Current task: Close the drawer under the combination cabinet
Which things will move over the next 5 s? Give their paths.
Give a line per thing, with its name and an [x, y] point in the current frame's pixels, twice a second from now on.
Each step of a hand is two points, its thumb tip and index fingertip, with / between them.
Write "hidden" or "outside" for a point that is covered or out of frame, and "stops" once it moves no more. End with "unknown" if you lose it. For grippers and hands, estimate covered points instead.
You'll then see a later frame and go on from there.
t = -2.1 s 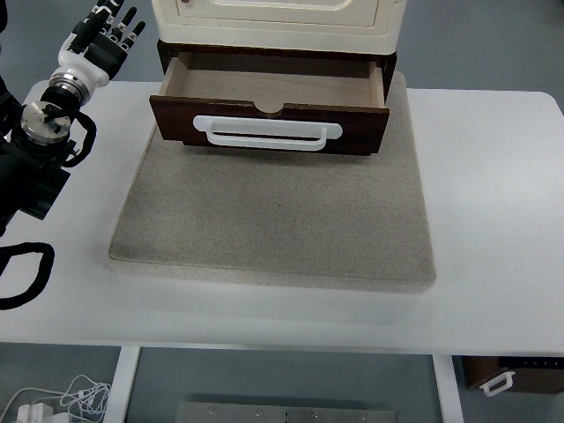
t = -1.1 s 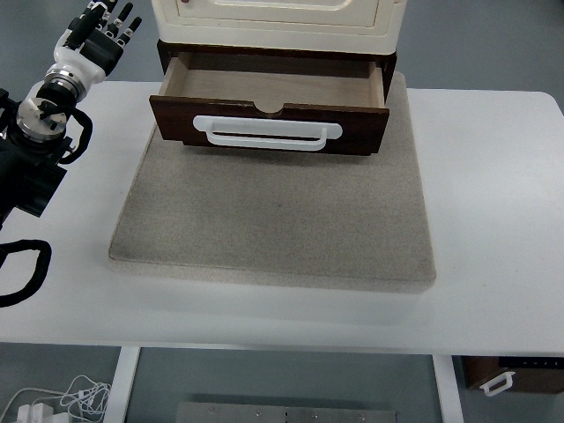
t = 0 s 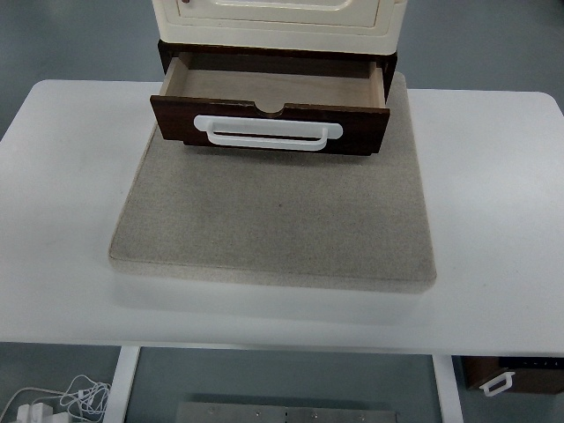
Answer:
dark wooden drawer with white handle: [271, 106] [271, 106] [271, 106] [271, 106] [271, 106] [271, 106] [271, 106] [271, 106] [271, 104] [272, 98] [274, 89]
black and white robot hand: outside outside outside outside [386, 208]/[455, 117] [331, 256]/[390, 193] [296, 242]/[347, 187] [274, 233]/[322, 182] [267, 217]/[311, 167] [262, 198]/[302, 146] [256, 174]/[289, 118]

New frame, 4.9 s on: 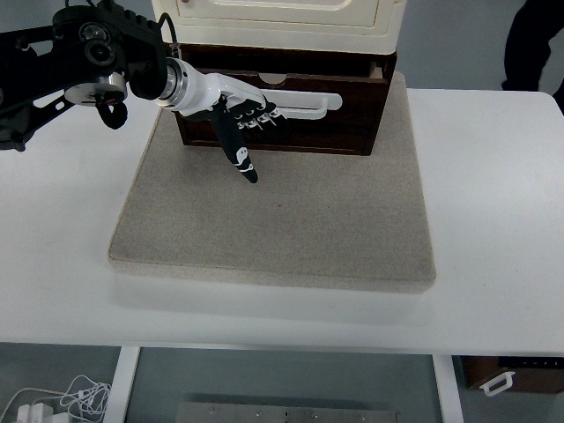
black and white robot hand: [256, 182]/[292, 125] [254, 161]/[284, 106] [250, 153]/[279, 101] [251, 154]/[280, 100] [248, 153]/[277, 100] [257, 144]/[290, 90] [285, 128]/[328, 66] outside outside outside outside

